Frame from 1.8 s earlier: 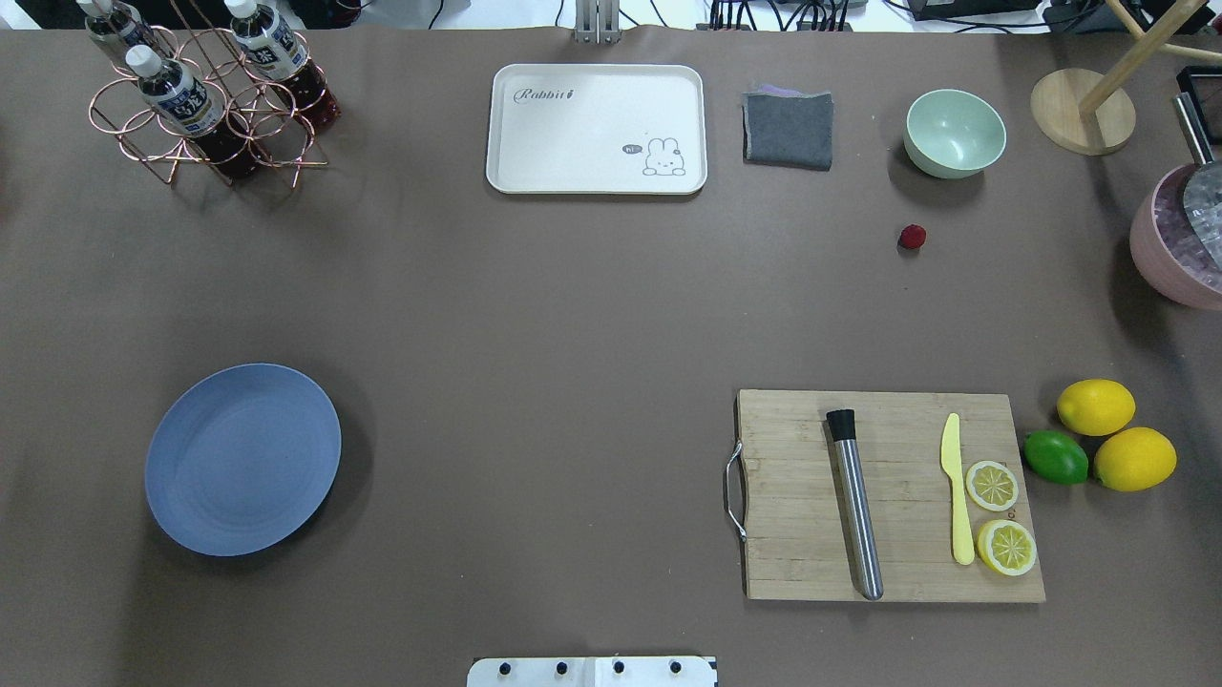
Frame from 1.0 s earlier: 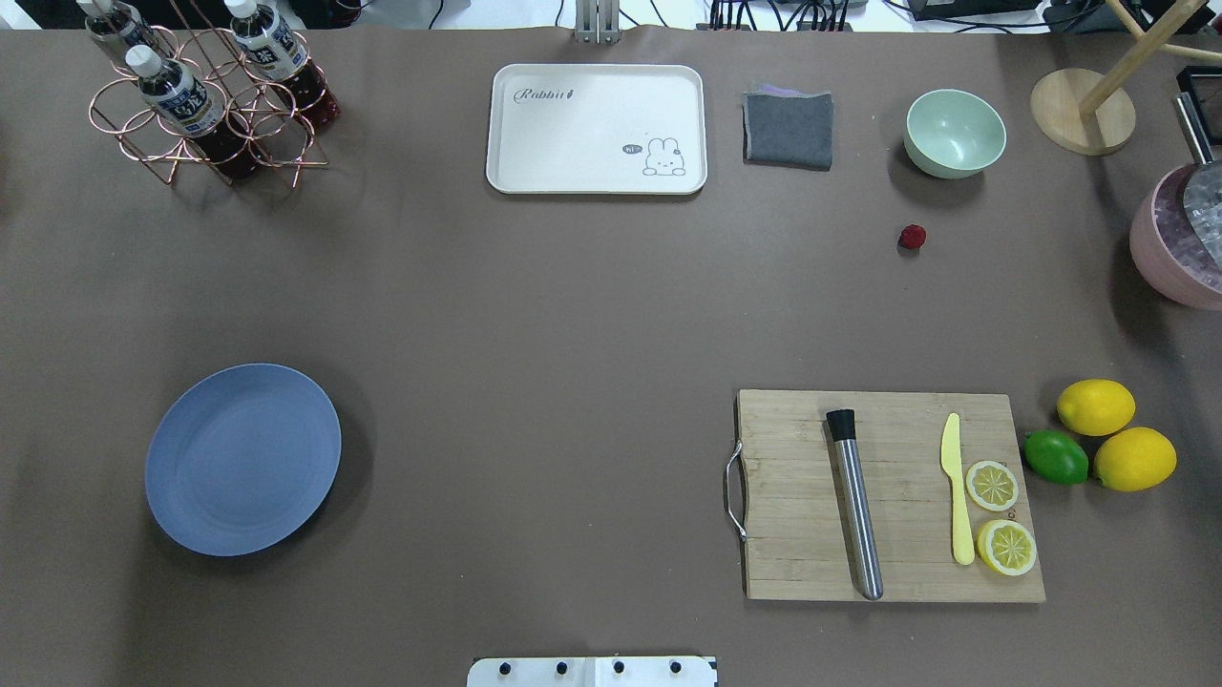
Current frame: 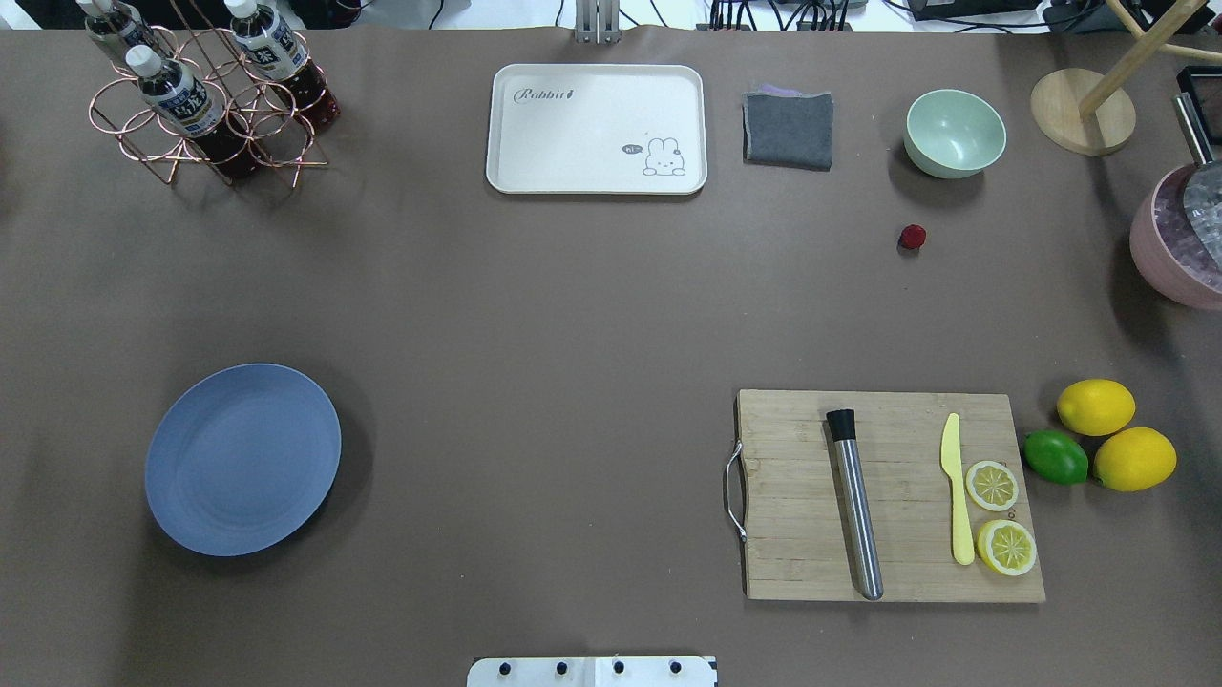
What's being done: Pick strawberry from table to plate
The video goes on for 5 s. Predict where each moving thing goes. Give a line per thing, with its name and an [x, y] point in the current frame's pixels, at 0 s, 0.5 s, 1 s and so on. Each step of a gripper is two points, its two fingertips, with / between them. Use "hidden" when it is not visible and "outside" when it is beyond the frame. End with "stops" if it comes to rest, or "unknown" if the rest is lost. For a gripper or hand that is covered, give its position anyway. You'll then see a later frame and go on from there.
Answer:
blue plate: [242, 460] [242, 460] [242, 460] [242, 460] [272, 448] [303, 435] [334, 421] [528, 372] [603, 371] [630, 386] [632, 387]
robot's left gripper: outside outside [29, 337]/[95, 337] [132, 406]/[190, 408] [163, 427]/[203, 431] [186, 430]/[189, 430] [275, 399]/[278, 398] [451, 365]/[454, 364] [529, 389]/[531, 389] [537, 398]/[540, 397] [534, 403]/[545, 399]
robot's right gripper: outside outside outside outside outside outside outside [1096, 222]/[1160, 214] [954, 224]/[1019, 215] [908, 232]/[968, 221] [892, 241]/[950, 232]

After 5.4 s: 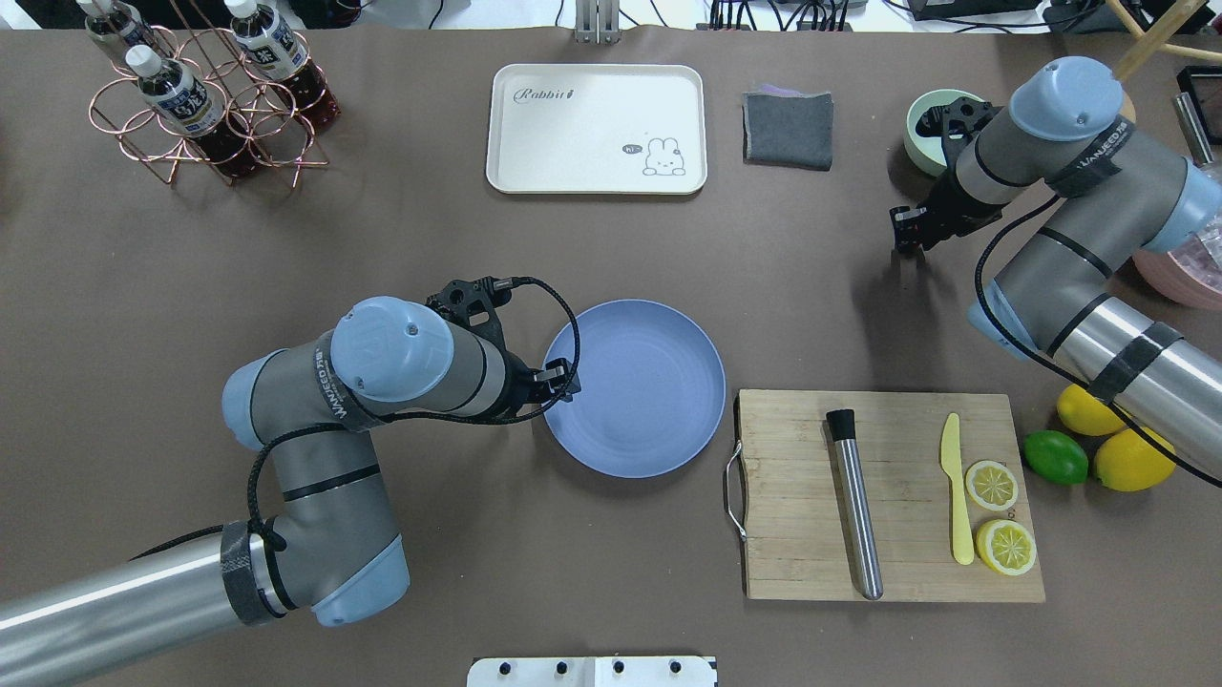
robot's left gripper: [511, 407]/[561, 393] [507, 401]/[556, 387] [383, 333]/[432, 326] [233, 268]/[283, 265] [206, 259]/[259, 255] [158, 237]/[210, 233] outside/[19, 219] outside outside outside outside
robot's right gripper: [895, 247]/[921, 244] [861, 222]/[882, 220] [725, 306]/[748, 306] [617, 404]/[641, 405] [614, 406]/[642, 407] [699, 312]/[772, 314] [1012, 236]/[1083, 223] outside outside outside outside

